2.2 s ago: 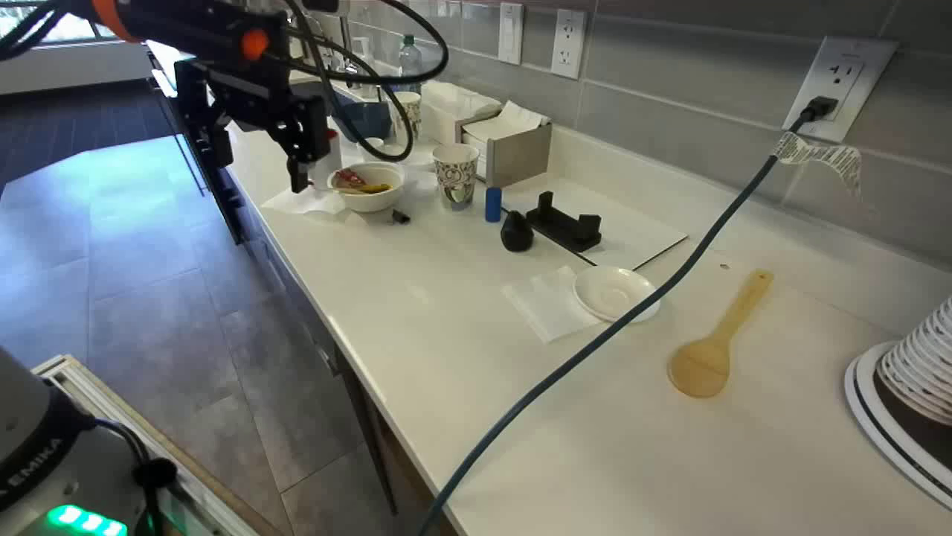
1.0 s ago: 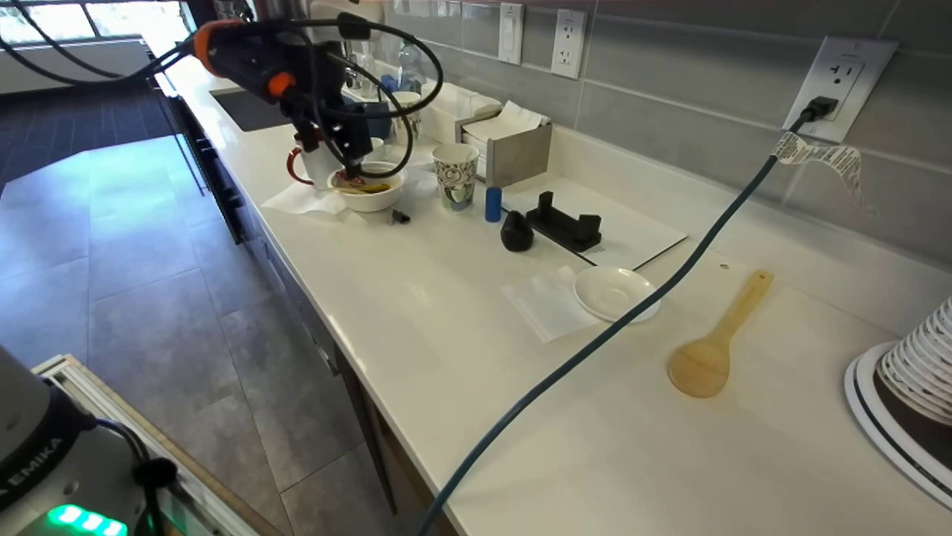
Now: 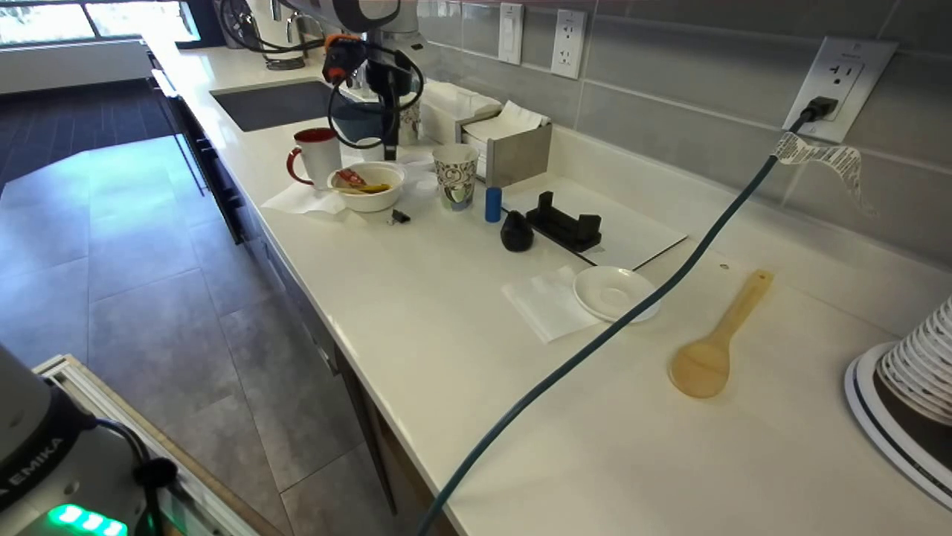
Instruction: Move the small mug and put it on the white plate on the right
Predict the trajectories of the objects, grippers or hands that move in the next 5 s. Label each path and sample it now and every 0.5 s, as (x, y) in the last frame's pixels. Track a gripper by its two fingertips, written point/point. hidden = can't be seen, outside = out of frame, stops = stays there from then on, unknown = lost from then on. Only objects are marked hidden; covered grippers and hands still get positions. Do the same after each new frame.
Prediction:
small white mug: (372, 149) (372, 149) (372, 149) (372, 149) (372, 149) (372, 149) (371, 149) (370, 149) (370, 148) (370, 143) (372, 129)
gripper: (391, 159)/(391, 136) (378, 146)/(385, 125) (379, 146)/(387, 125) (389, 160)/(393, 138) (396, 162)/(399, 140) (393, 157)/(400, 137) (390, 165)/(395, 154) (386, 156)/(391, 146) (386, 157)/(389, 150) (388, 156)/(389, 154) (384, 136)/(386, 134)

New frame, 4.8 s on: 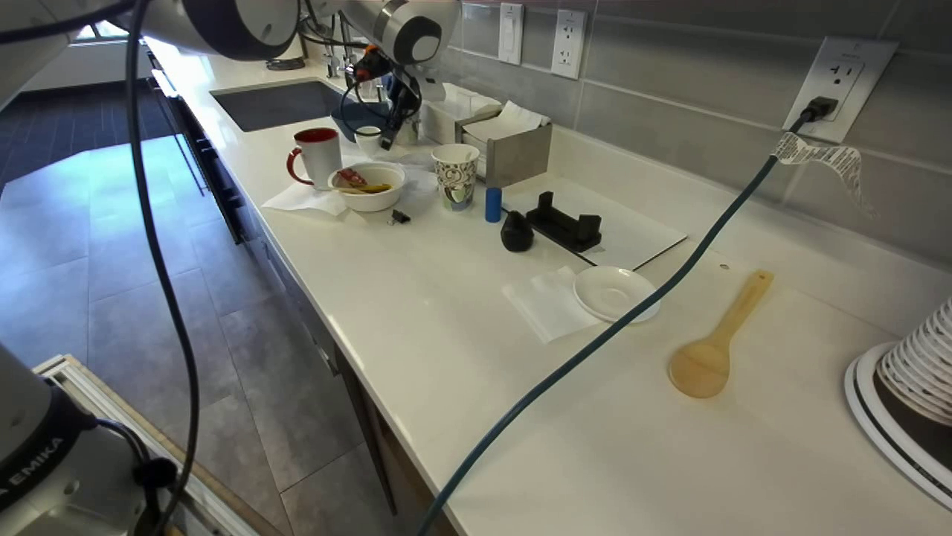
small white mug: (369, 138) (377, 115) (384, 91) (379, 92) (372, 110) (368, 135) (373, 158) (377, 162) (455, 182) (542, 224) (588, 243)
gripper: (387, 149)/(388, 147) (388, 110)/(390, 109) (400, 96)/(403, 94) (397, 100)/(401, 98) (377, 113)/(382, 112) (379, 141)/(386, 140) (390, 169)/(399, 166) (388, 169)/(397, 167) (469, 193)/(478, 190) (545, 237)/(554, 237) (581, 256)/(589, 258)

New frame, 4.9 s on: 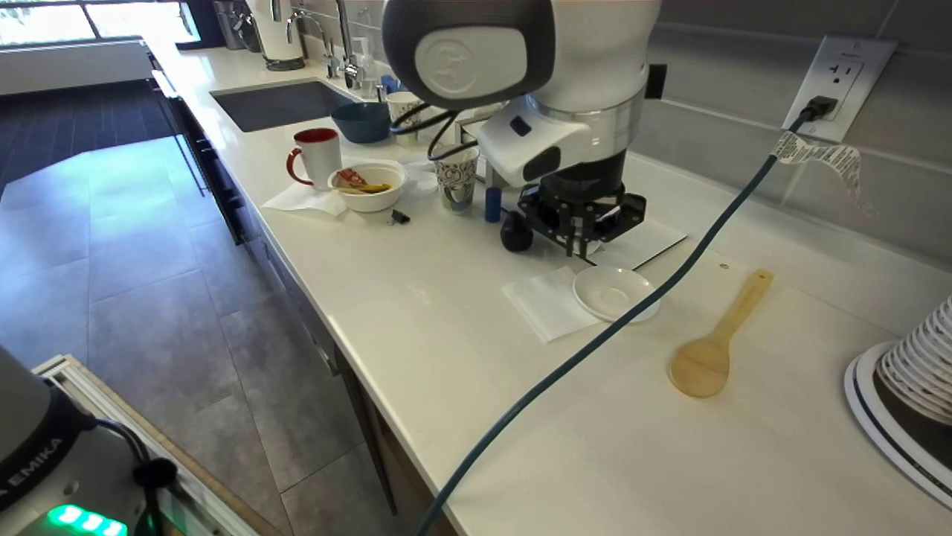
small white mug: (582, 238) (605, 258) (612, 276) stops
gripper: (573, 252)/(582, 253) (595, 271)/(603, 274) (601, 293)/(609, 296) (604, 303)/(612, 306) (606, 302)/(613, 305) (605, 301)/(612, 305) (602, 301)/(610, 305) (594, 301)/(612, 308) (576, 291)/(625, 310) (571, 284)/(635, 303) (542, 257)/(614, 264)

